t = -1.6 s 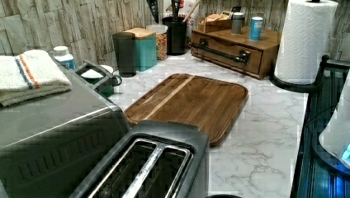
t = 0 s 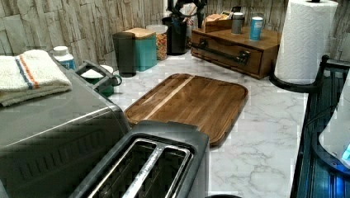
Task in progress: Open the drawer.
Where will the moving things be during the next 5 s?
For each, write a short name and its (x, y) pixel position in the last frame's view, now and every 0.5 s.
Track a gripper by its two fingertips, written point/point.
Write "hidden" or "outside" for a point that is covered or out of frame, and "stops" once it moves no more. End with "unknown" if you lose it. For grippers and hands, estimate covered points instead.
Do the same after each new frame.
black robot gripper: (178, 31)/(200, 24) (197, 35)/(218, 29) (200, 34)/(220, 28) (195, 39)/(213, 32) (191, 48)/(208, 40) (193, 49)/(211, 40) (197, 50)/(217, 43) (201, 58)/(220, 49) (201, 63)/(220, 55) (197, 64)/(216, 56) (192, 65)/(212, 57)

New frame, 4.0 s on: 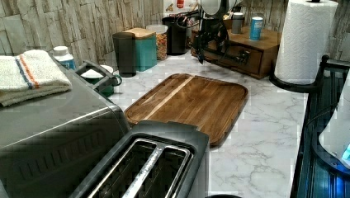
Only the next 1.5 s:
wooden drawer with black handle: (226, 53) (224, 54) (221, 56) (219, 57)
black robot gripper: (201, 63)/(220, 55) (197, 64)/(216, 56) (192, 65)/(212, 57) (188, 65)/(208, 57)

